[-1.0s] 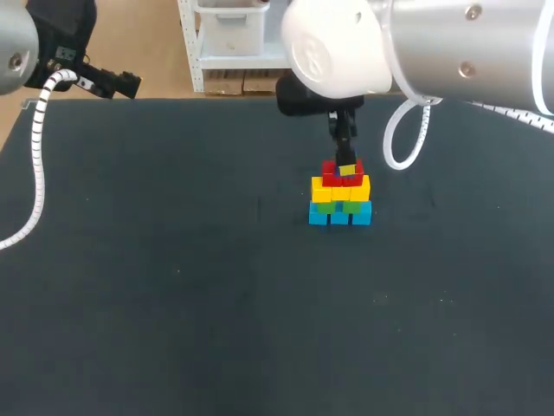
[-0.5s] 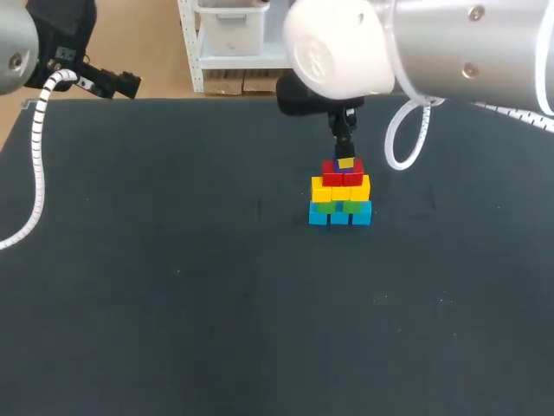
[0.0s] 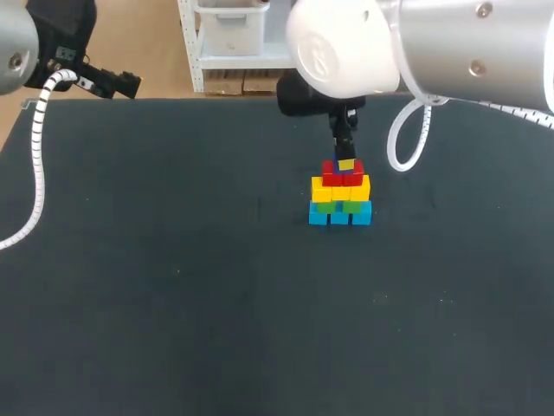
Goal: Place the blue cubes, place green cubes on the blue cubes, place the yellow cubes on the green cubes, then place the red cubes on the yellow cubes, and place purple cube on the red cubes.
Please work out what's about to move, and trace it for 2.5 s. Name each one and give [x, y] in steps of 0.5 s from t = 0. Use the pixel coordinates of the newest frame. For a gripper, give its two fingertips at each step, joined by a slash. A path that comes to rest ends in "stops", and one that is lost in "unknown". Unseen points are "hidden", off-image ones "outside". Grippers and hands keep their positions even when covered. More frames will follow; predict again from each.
robot's right gripper: [347, 167]/[345, 154] [348, 170]/[345, 154] [349, 179]/[344, 144] [347, 170]/[345, 152] [347, 170]/[344, 152] [349, 167]/[347, 131]

